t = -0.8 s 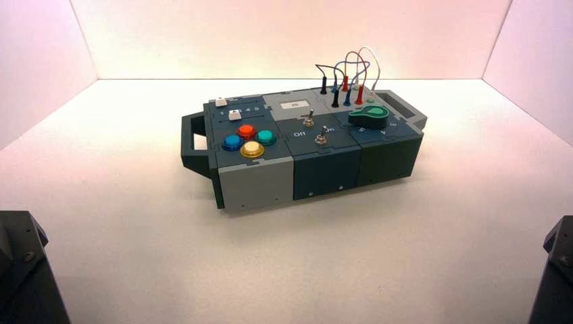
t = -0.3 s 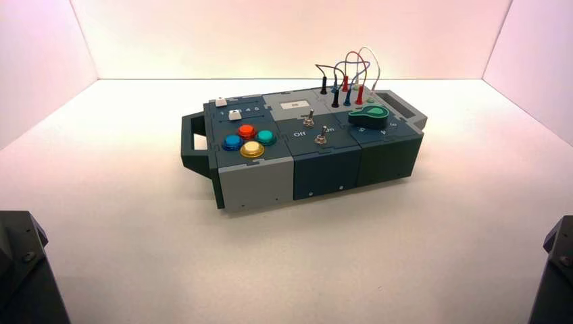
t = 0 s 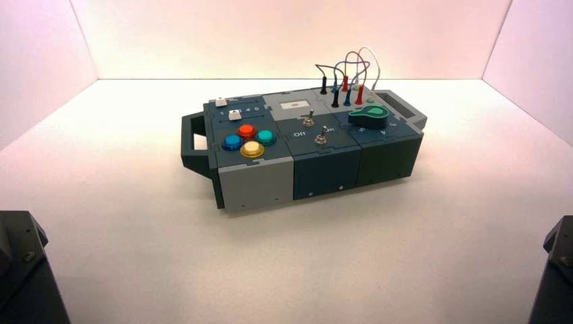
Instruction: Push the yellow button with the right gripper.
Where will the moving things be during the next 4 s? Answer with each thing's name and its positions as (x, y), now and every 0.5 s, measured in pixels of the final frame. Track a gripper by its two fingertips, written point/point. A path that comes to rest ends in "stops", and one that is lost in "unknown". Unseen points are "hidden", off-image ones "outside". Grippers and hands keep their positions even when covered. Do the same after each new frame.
right gripper: outside outside outside (278, 30)/(281, 33) (268, 88)/(271, 91) (245, 118)/(249, 120) (238, 134)/(242, 136) (242, 142)/(245, 144) (244, 149)/(248, 150)

